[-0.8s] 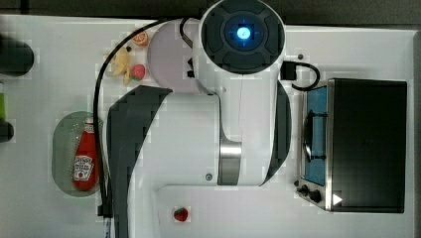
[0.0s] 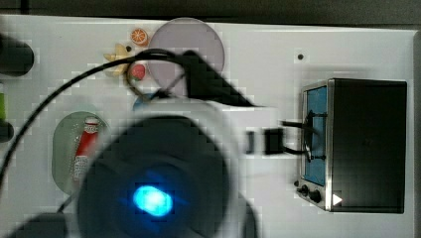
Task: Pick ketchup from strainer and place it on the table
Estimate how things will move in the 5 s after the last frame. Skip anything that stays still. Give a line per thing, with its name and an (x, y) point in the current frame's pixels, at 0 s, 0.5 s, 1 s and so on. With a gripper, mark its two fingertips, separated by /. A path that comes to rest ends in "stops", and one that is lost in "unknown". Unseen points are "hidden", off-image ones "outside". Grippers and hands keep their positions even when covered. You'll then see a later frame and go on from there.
red ketchup bottle: (87, 156) (87, 156) (87, 156) (88, 156) (89, 156) (87, 155) (86, 155) (84, 155) (83, 152) (86, 137) hidden
gripper: (214, 143)/(173, 108) (120, 154)/(80, 139) (72, 173)/(34, 169) (69, 171)/(34, 173) (93, 180)/(63, 181) (94, 176)/(64, 176) (95, 167)/(75, 166) (91, 169)/(71, 168) (78, 177)/(54, 172) (78, 163)/(53, 159) (135, 118)/(109, 108)

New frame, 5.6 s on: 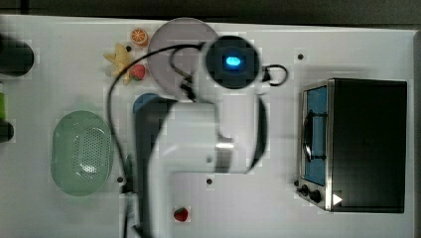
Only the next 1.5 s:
gripper: (222, 110)/(199, 98) (239, 135)/(219, 122) (234, 139)/(216, 129) (238, 151)/(213, 136)

